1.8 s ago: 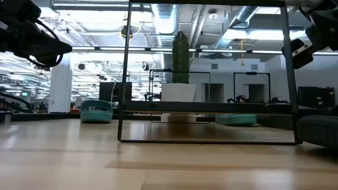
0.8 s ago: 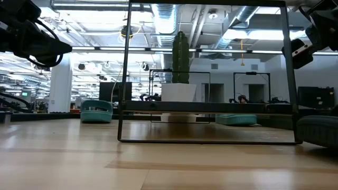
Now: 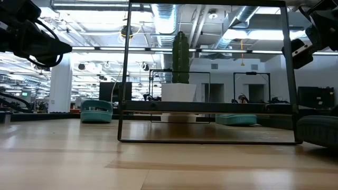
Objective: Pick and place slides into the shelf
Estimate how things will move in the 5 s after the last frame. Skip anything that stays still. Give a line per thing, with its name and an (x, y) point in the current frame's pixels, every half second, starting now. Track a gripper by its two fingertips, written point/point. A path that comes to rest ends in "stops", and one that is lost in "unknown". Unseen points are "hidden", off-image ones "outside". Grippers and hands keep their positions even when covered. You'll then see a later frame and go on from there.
robot's left gripper: (71, 49)/(71, 49) (71, 49)/(71, 49) (74, 50)/(74, 50) (73, 49)/(73, 49) outside outside (109, 50)/(109, 50) (92, 94)/(92, 94) (91, 98)/(91, 98) (105, 74)/(105, 74) (98, 69)/(98, 69)

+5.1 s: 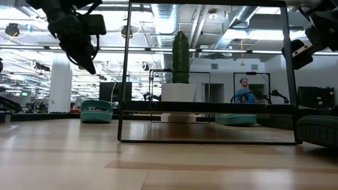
green slide sandal: (97, 111) (97, 111) (97, 111) (97, 111) (97, 111) (97, 111) (88, 112) (90, 95) (107, 51) hidden hidden
robot's left gripper: (95, 73)/(95, 73) (99, 87)/(99, 87) (98, 94)/(97, 96) (95, 106)/(92, 109) (92, 122)/(89, 128) (87, 125)/(86, 127) (68, 117)/(67, 118) (69, 82)/(68, 82) (88, 24)/(87, 24) outside outside

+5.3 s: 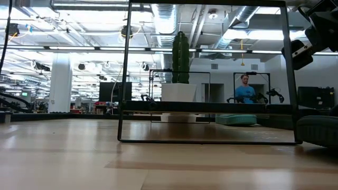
green slide sandal: hidden hidden hidden (187, 39) (190, 51) (190, 55) (198, 55) (205, 60) (206, 64) (206, 67) (204, 72)
robot's left gripper: outside outside (120, 7)/(119, 8) (131, 31)/(130, 31) (131, 45)/(131, 46) (120, 49)/(120, 50) (127, 53)/(126, 54) (130, 60)/(129, 60) (129, 60)/(128, 60) (128, 59)/(126, 61) (125, 61)/(121, 64)

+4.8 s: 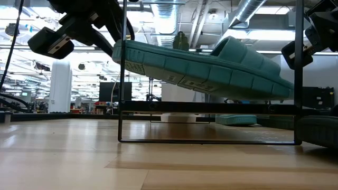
green slide sandal: (205, 70) (203, 74) (204, 75) (203, 80) (201, 83) stops
robot's left gripper: (126, 60)/(124, 62) (125, 60)/(119, 64) (128, 60)/(119, 67) (128, 59)/(115, 67) (129, 58)/(116, 68) (136, 56)/(125, 64) (134, 24)/(127, 32) outside outside outside outside
robot's right gripper: (315, 18)/(315, 18) (315, 18)/(315, 18) (315, 18)/(315, 18) (315, 18)/(315, 18) (315, 18)/(315, 18) (315, 18)/(315, 18) (315, 18)/(315, 18) (314, 19)/(314, 19) outside outside outside

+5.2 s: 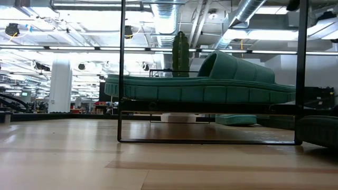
green slide sandal: (236, 116) (236, 116) (236, 116) (236, 116) (236, 116) (236, 116) (236, 116) (236, 116) (236, 115) (239, 115) (246, 113)
robot's right gripper: outside (246, 11)/(246, 11) (242, 52)/(242, 52) (238, 83)/(238, 83) (233, 102)/(233, 102) (233, 106)/(235, 107) (234, 106)/(241, 108) (233, 107)/(241, 109) (230, 119)/(239, 121) (237, 120)/(237, 120) (244, 111)/(244, 111)

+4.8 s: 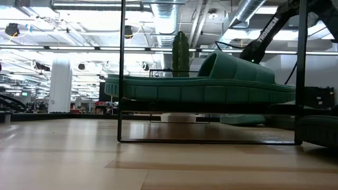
green slide sandal: (242, 115) (251, 110) (247, 91) (240, 53) (228, 2) hidden hidden hidden hidden hidden hidden
robot's right gripper: (242, 118)/(242, 118) (245, 99)/(245, 99) (246, 74)/(246, 74) (250, 39)/(250, 39) outside outside outside outside outside outside outside

